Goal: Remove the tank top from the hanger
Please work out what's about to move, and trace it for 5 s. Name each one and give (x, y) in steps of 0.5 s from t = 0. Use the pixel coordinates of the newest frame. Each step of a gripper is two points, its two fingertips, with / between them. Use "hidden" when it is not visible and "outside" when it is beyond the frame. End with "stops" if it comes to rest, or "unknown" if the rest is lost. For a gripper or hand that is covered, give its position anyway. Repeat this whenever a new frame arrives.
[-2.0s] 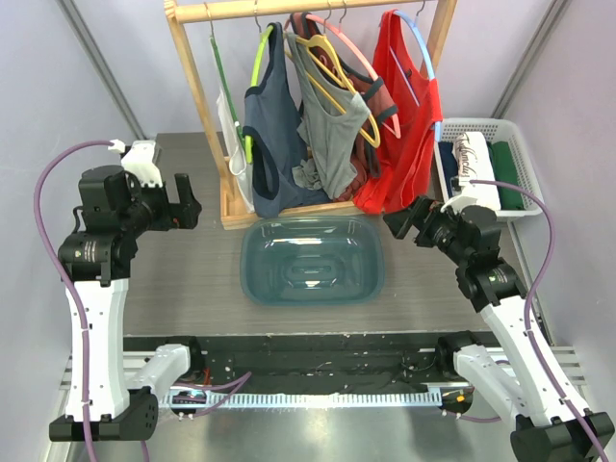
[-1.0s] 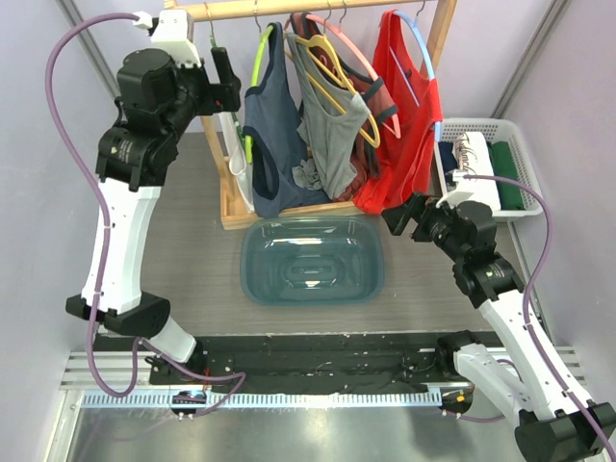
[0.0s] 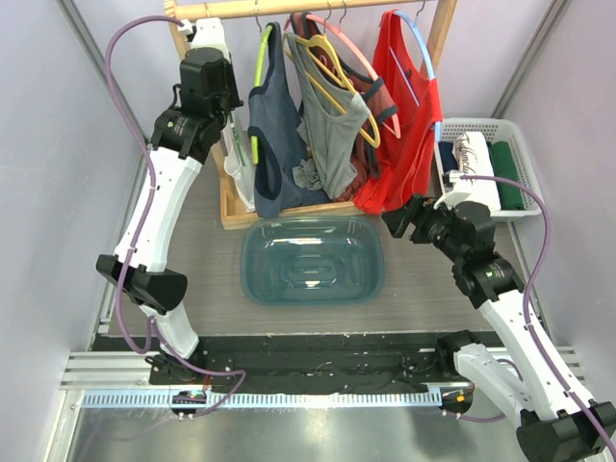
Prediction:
dark green hanger: (227, 101) (223, 96) (220, 89) (197, 121) (171, 134) (190, 126) (276, 143) (304, 158) (301, 174) (299, 180) (299, 188)
white tank top: (239, 156) (237, 149) (234, 140) (222, 167) (205, 187) (216, 179) (289, 223) (308, 226) (302, 234) (299, 238) (298, 242)
robot's left gripper: (221, 85)/(229, 84) (219, 84)/(221, 83) (217, 72)/(219, 72) (191, 131)/(193, 131) (152, 134)/(155, 134) (173, 140)/(175, 142) (259, 144)/(261, 145) (287, 154)/(288, 155) (290, 171)/(291, 172) (288, 179)/(289, 180) (289, 187)/(290, 188)
robot's right gripper: (385, 215)/(409, 216) (389, 216)/(403, 216) (390, 216)/(402, 216) (392, 210)/(403, 211) (389, 211)/(400, 211) (387, 203)/(401, 203) (389, 196)/(407, 195) (374, 188)/(391, 186) (362, 182)/(379, 179) (357, 170)/(367, 169) (347, 167)/(353, 167)

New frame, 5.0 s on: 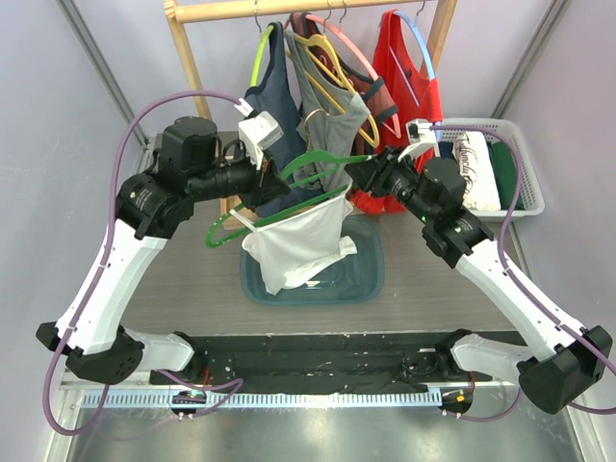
dark green hanger: (299, 188) (297, 190) (289, 199) (281, 209) (291, 179) (309, 162) (312, 172) (311, 192) (308, 234) (326, 234) (345, 230)
white tank top: (298, 242) (297, 243) (297, 245) (297, 247) (288, 252) (288, 255) (285, 261) (280, 267) (280, 274) (283, 271) (286, 266)
robot's left gripper: (289, 187)/(290, 188) (285, 189)/(286, 190) (277, 199)/(278, 200) (266, 209)/(267, 211) (279, 171)/(280, 172) (299, 162)/(300, 163) (302, 168)/(303, 169) (299, 203)/(300, 204) (296, 229)/(296, 231) (299, 230)/(298, 232) (301, 190)/(307, 229)
robot's right gripper: (347, 167)/(353, 167) (352, 166)/(352, 166) (387, 163)/(387, 163) (387, 172)/(387, 172) (368, 190)/(388, 191) (364, 196)/(399, 191) (358, 218)/(392, 205) (365, 203)/(392, 167) (339, 226)/(359, 193) (337, 241)/(346, 218) (348, 239)/(354, 225)

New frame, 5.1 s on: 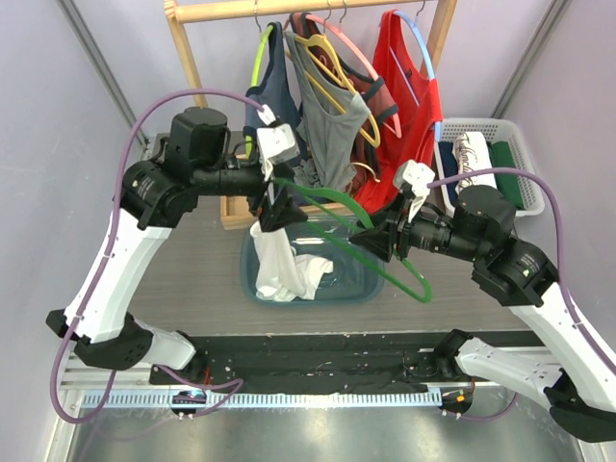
dark green hanger: (348, 229) (360, 227) (359, 233) (358, 239) (359, 240) (373, 251) (411, 254) (400, 259) (363, 272) (348, 275) (347, 276)
robot's left gripper: (295, 175)/(308, 216) (261, 192)/(282, 219) (273, 192)/(294, 217) (284, 197)/(289, 202) (279, 194)/(279, 195) (269, 163)/(269, 163) (284, 183)/(297, 196) (269, 210)/(279, 251) (273, 236)/(270, 280) (278, 255)/(275, 272) (278, 265)/(277, 266)
robot's right gripper: (351, 235)/(358, 221) (358, 228)/(366, 216) (351, 239)/(358, 226) (353, 242)/(358, 229) (357, 243)/(362, 230) (366, 259)/(371, 245) (454, 263)/(462, 245) (392, 263)/(397, 247) (360, 282)/(360, 267) (358, 284)/(356, 267) (358, 280)/(356, 263)

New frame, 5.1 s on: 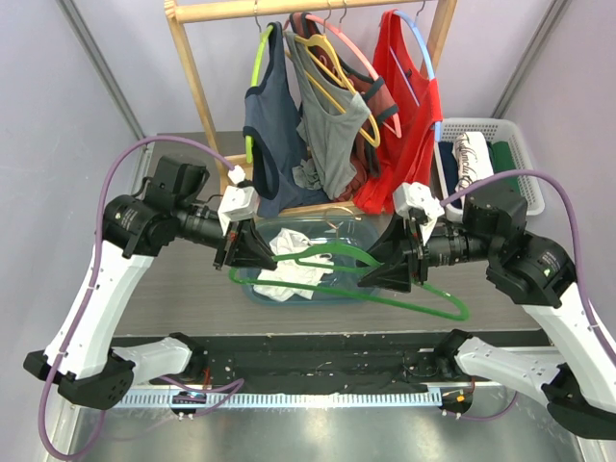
dark green hanger: (346, 276) (316, 251) (270, 205) (234, 175) (200, 149) (208, 102) (215, 89) (217, 84) stops
robot's left gripper: (277, 264)/(277, 265) (258, 255)/(258, 256) (224, 252)/(225, 253) (136, 202)/(137, 202) (174, 182)/(175, 182) (190, 124)/(190, 124) (199, 109)/(200, 109) (201, 109)/(201, 109) (184, 110)/(218, 111) (158, 111)/(205, 114) (164, 122)/(209, 126)
robot's right gripper: (358, 278)/(357, 261) (376, 246)/(393, 212) (430, 195)/(471, 165) (401, 182)/(440, 161) (393, 183)/(431, 163) (387, 189)/(422, 168) (376, 199)/(409, 178) (377, 202)/(409, 182) (327, 150)/(364, 138) (267, 89)/(311, 83) (241, 114)/(285, 106)

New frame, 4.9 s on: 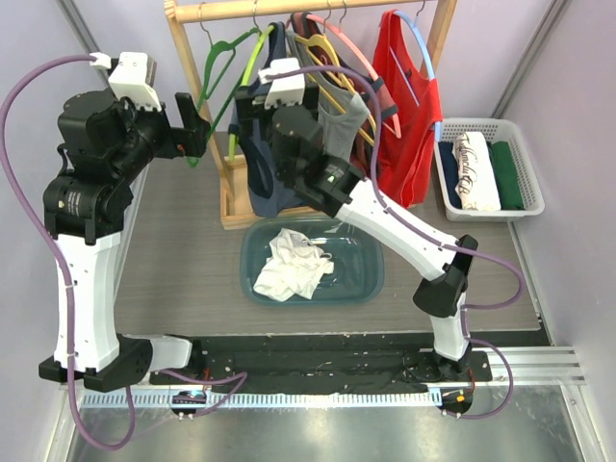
lime green hanger: (248, 88) (250, 87) (260, 88) (270, 87) (278, 86) (283, 84) (292, 89) (308, 103) (368, 71) (400, 69) (440, 66)
navy printed tank top: (270, 142) (270, 141) (275, 141) (281, 140) (282, 139) (281, 138) (285, 138) (293, 142) (317, 127) (328, 132) (355, 130)
robot's left gripper: (162, 119)/(207, 123) (166, 127)/(210, 131) (142, 128)/(190, 130) (137, 128)/(186, 129) (140, 128)/(188, 129) (140, 128)/(188, 129) (141, 129)/(188, 130) (142, 129)/(189, 131) (152, 129)/(197, 131) (154, 127)/(199, 128) (157, 126)/(201, 128)
robot's right gripper: (248, 104)/(293, 97) (229, 108)/(277, 99) (241, 96)/(287, 91) (271, 94)/(300, 91) (290, 91)/(295, 90) (277, 86)/(282, 84) (290, 88)/(295, 86) (313, 118)/(317, 116) (390, 109)/(395, 105) (432, 111)/(437, 106) (470, 116)/(474, 109)

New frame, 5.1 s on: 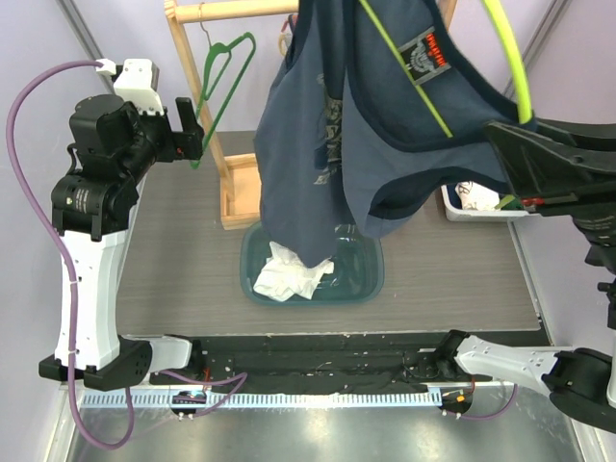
dark green hanger: (219, 90) (220, 78) (218, 84) (218, 85) (218, 85) (219, 86) stops
lime green hanger: (445, 65) (414, 72) (380, 78) (351, 140) (329, 199) (311, 230) (301, 224) (295, 223) (286, 211) (276, 192) (273, 192)
navy printed tank top: (358, 130) (354, 154) (332, 150) (329, 193) (319, 234) (313, 253) (308, 251) (301, 249) (296, 239) (292, 225) (289, 226)
robot's left gripper: (157, 126)/(201, 128) (157, 127)/(201, 128) (157, 127)/(201, 129) (170, 134)/(214, 147) (225, 172)/(242, 216) (243, 182)/(246, 216) (255, 192)/(255, 213) (257, 206)/(257, 210) (241, 187)/(243, 191) (242, 178)/(244, 182) (241, 184)/(243, 188)
robot's right gripper: (480, 114)/(485, 107) (448, 115)/(452, 109) (410, 117)/(415, 112) (394, 176)/(397, 171) (370, 223)/(372, 218) (353, 242)/(354, 236) (339, 235)/(340, 229) (340, 224)/(342, 218) (367, 183)/(395, 158) (335, 210)/(358, 193) (327, 204)/(350, 190)

